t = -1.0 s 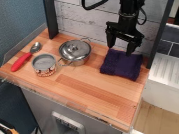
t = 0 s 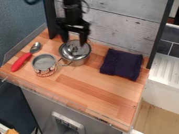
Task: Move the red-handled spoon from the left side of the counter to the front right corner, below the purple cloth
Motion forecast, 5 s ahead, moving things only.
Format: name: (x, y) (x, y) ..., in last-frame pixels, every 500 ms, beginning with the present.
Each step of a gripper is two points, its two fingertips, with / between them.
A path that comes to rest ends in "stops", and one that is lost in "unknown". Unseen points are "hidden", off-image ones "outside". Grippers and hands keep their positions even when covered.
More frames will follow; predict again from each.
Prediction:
red-handled spoon: (26, 57) (26, 57) (26, 57) (26, 57) (26, 56) (24, 53) (34, 48) (65, 46) (93, 68) (103, 78) (113, 89)
black robot gripper: (65, 42)/(82, 46) (34, 40)/(49, 43) (19, 52)/(34, 56) (18, 58)/(32, 62) (18, 60)/(31, 64) (18, 57)/(27, 59) (29, 51)/(37, 53) (58, 51)/(67, 53) (85, 73)/(96, 77) (92, 81)/(108, 86) (100, 89)/(119, 96)

